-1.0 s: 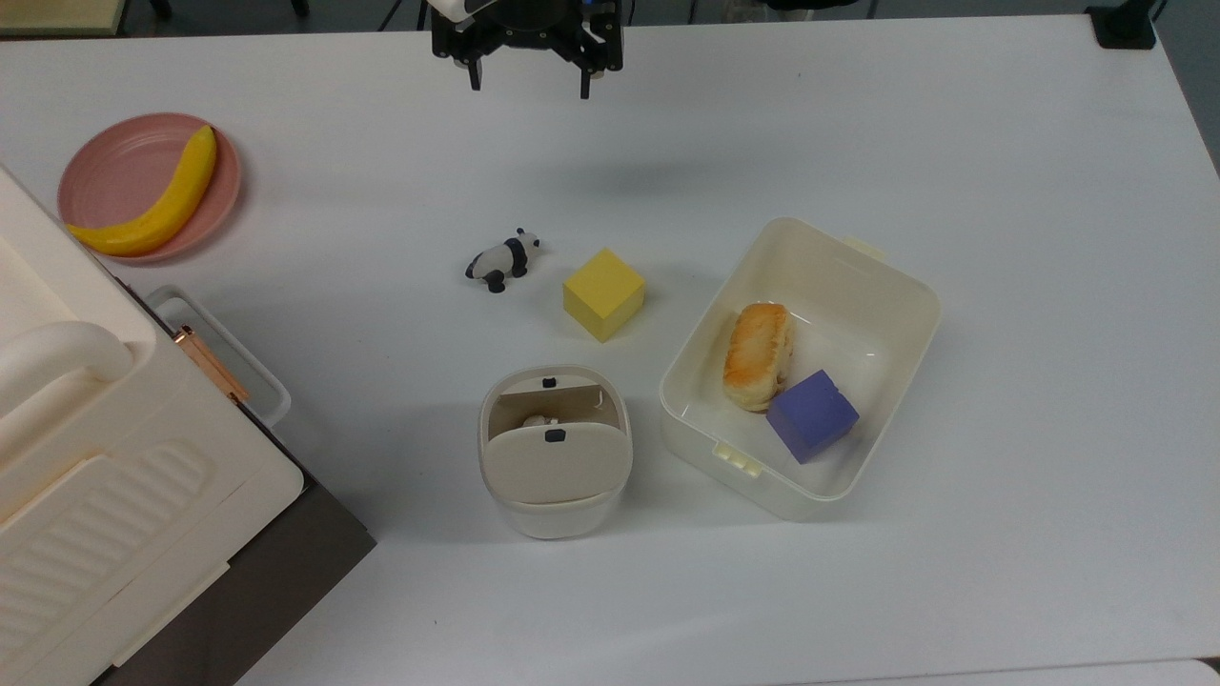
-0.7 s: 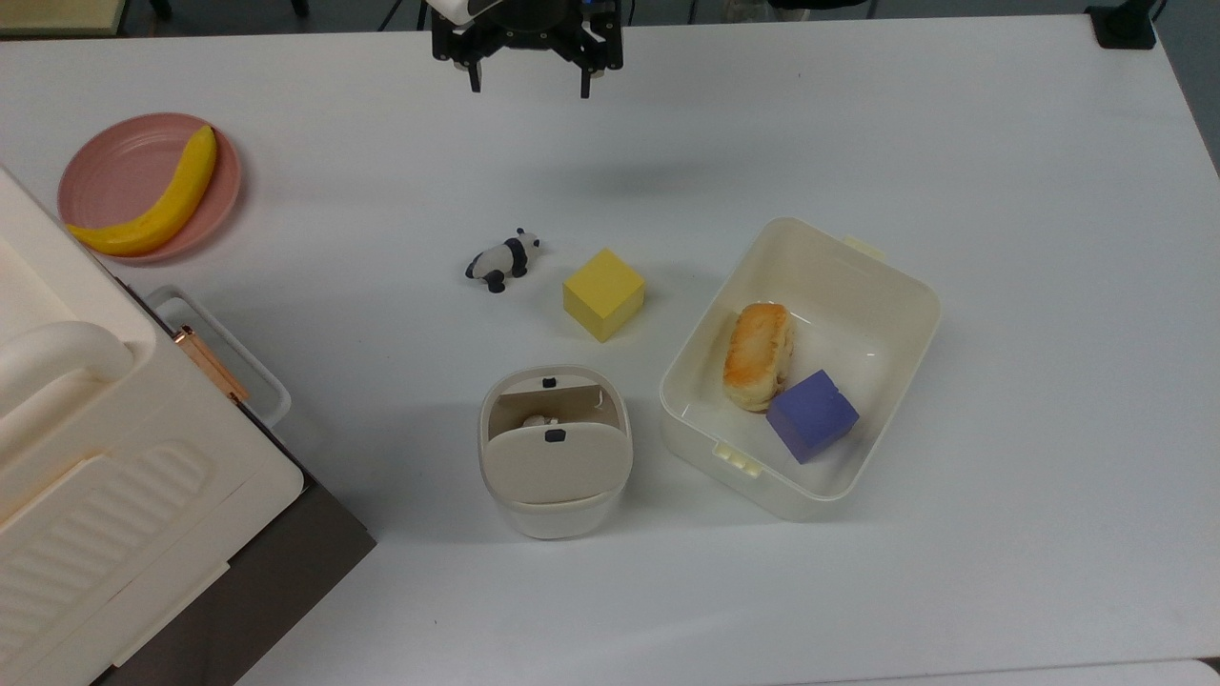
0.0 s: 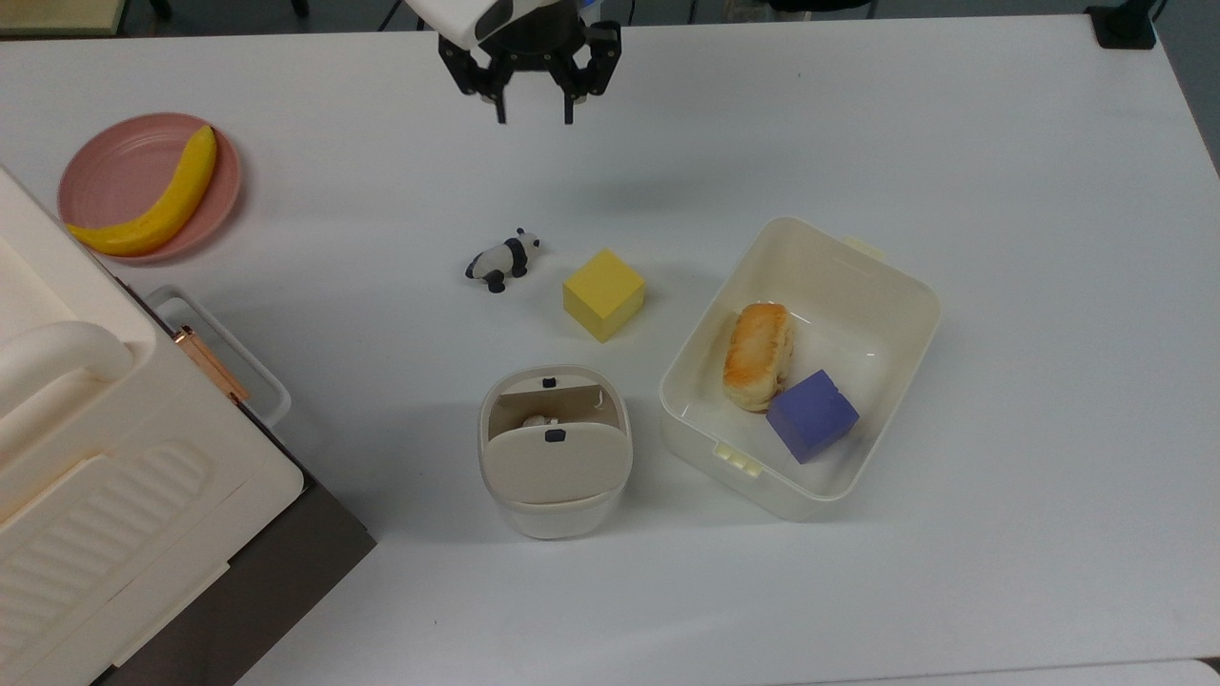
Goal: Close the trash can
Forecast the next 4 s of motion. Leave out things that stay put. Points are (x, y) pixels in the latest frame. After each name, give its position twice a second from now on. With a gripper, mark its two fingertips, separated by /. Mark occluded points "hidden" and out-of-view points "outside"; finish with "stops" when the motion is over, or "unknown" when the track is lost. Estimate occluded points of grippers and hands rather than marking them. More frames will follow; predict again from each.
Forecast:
white trash can lid: (557, 463) (557, 463) (557, 463) (557, 463) (557, 463) (554, 441) stops
gripper: (507, 118)/(570, 119) (548, 174)/(549, 174) (545, 268)/(546, 268) (542, 389)/(543, 389) (564, 450)/(565, 450) (566, 421)/(567, 421) (560, 413)/(561, 413) (561, 405)/(562, 405) (514, 221)/(579, 221)

